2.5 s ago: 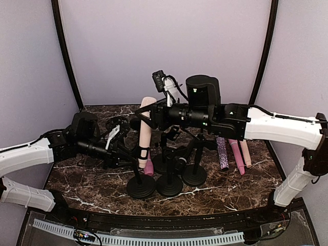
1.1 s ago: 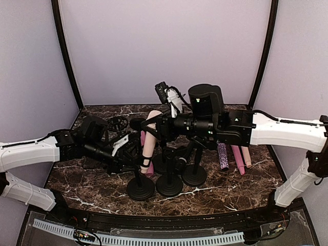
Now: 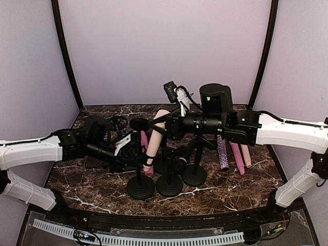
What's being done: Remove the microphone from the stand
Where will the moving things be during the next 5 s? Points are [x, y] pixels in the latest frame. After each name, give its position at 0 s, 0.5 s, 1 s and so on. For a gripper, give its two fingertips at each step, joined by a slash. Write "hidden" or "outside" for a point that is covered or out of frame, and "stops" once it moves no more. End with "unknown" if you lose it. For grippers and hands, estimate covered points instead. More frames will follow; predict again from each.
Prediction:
beige microphone: [155, 140] [156, 138] [157, 137] [158, 135] [158, 134] [160, 131] [162, 128] [163, 124] [165, 117] [178, 110] [208, 108]
robot's left gripper: [140, 163]/[140, 167] [140, 163]/[141, 167] [141, 161]/[141, 166] [142, 160]/[143, 164] [142, 161]/[143, 166] [143, 162]/[143, 167] [143, 162]/[144, 167] [143, 162]/[144, 167] [143, 162]/[144, 167] [139, 160]/[141, 170] [133, 154]/[137, 167]
robot's right gripper: [149, 124]/[157, 119] [150, 124]/[156, 119] [154, 117]/[162, 115] [155, 116]/[163, 113] [153, 118]/[159, 113] [154, 116]/[160, 110] [156, 112]/[162, 107] [157, 108]/[163, 103] [159, 101]/[166, 97] [180, 80]/[188, 77] [219, 73]/[229, 73]

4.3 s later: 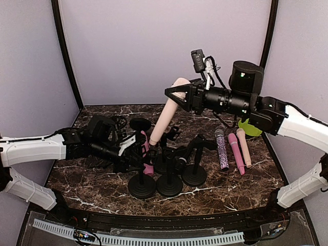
beige microphone: [168, 110] [198, 108] [228, 107] [235, 118] [224, 139] [215, 153] [212, 155] [211, 155] stops
robot's left gripper: [143, 161]/[143, 168] [135, 158]/[138, 170] [133, 148]/[137, 163] [133, 124]/[140, 139] [117, 115]/[127, 124] [111, 118]/[123, 128] [107, 115]/[120, 126] [107, 115]/[119, 127] [107, 115]/[119, 127] [106, 115]/[118, 126] [100, 112]/[114, 122]
robot's right gripper: [166, 91]/[173, 87] [204, 70]/[213, 70] [234, 80]/[245, 81] [229, 104]/[238, 105] [221, 116]/[229, 116] [207, 134]/[215, 134] [202, 138]/[210, 139] [202, 139]/[210, 140] [201, 138]/[210, 139] [201, 136]/[212, 138] [200, 105]/[213, 106]

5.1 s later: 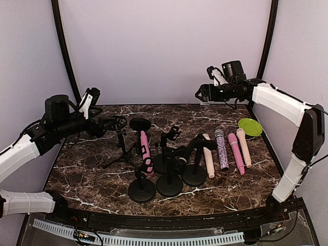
pink microphone: [146, 154] [146, 154] [146, 154] [146, 154] [147, 153] [151, 152] [152, 139] [150, 118] [148, 97] [157, 84] [163, 79]
black round-base microphone stand: [140, 134] [140, 134] [140, 134] [140, 134] [140, 134] [141, 134] [139, 128] [133, 118] [128, 108] [138, 102] [146, 100]
robot's left gripper: [103, 110]/[115, 120] [133, 91]/[140, 99] [142, 103]/[147, 110] [141, 117]/[145, 126] [141, 122]/[143, 127] [141, 122]/[142, 126] [136, 122]/[137, 124] [120, 118]/[123, 119] [116, 109]/[119, 109] [137, 100]/[139, 98] [138, 103]/[140, 101]
robot's right gripper: [196, 96]/[209, 96] [196, 107]/[209, 106] [211, 102]/[225, 101] [214, 108]/[228, 109] [215, 110]/[230, 111] [217, 112]/[231, 114] [219, 113]/[233, 115] [222, 111]/[235, 113] [217, 100]/[229, 105] [175, 83]/[189, 84] [166, 80]/[178, 79]

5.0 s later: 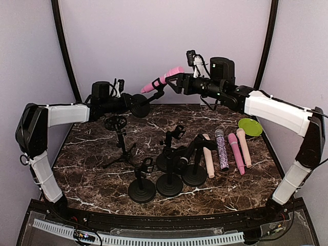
pink microphone: [163, 79] [163, 80] [161, 86] [163, 105] [151, 107] [144, 112] [144, 113] [144, 113] [144, 113] [142, 111] [134, 104]
black round-base microphone stand: [146, 100] [147, 101] [147, 108] [163, 134] [154, 136] [150, 138] [150, 138] [150, 138] [150, 138] [149, 136] [147, 130]
robot's left gripper: [138, 103]/[140, 101] [139, 104]/[141, 102] [132, 107]/[140, 104] [116, 96]/[128, 99] [118, 91]/[127, 97] [123, 97]/[130, 105] [131, 96]/[138, 106] [141, 99]/[154, 113] [149, 100]/[156, 107] [146, 98]/[153, 105] [134, 86]/[142, 91]
robot's right gripper: [166, 80]/[178, 79] [165, 77]/[172, 77] [163, 83]/[170, 82] [163, 100]/[170, 97] [147, 100]/[153, 96] [143, 109]/[149, 104] [144, 101]/[157, 93] [160, 98]/[173, 91] [161, 103]/[175, 96] [153, 107]/[167, 98] [150, 115]/[161, 106]

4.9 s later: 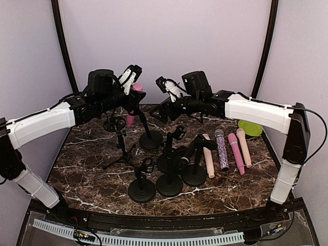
pink microphone: [134, 104] [135, 104] [134, 104] [132, 102] [131, 99] [131, 97] stops
robot's left gripper: [135, 88]/[144, 94] [136, 87]/[144, 91] [136, 86]/[144, 91] [132, 85]/[140, 89] [132, 82]/[140, 85] [130, 82]/[138, 85] [129, 77]/[137, 80] stops
robot's right gripper: [150, 114]/[161, 106] [140, 114]/[148, 107] [139, 115]/[144, 111] [139, 118]/[144, 114] [138, 119]/[143, 116] [138, 119]/[140, 116] [138, 115]/[140, 111] stops

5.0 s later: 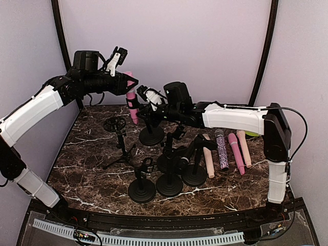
robot's left gripper: [128, 78]/[136, 81] [129, 80]/[136, 83] [128, 82]/[135, 85] [127, 80]/[133, 82] [126, 80]/[133, 82] [126, 79]/[132, 81] [127, 79]/[133, 81] [127, 79]/[133, 82] [125, 80]/[131, 81] [123, 78]/[130, 79] [123, 78]/[129, 79]

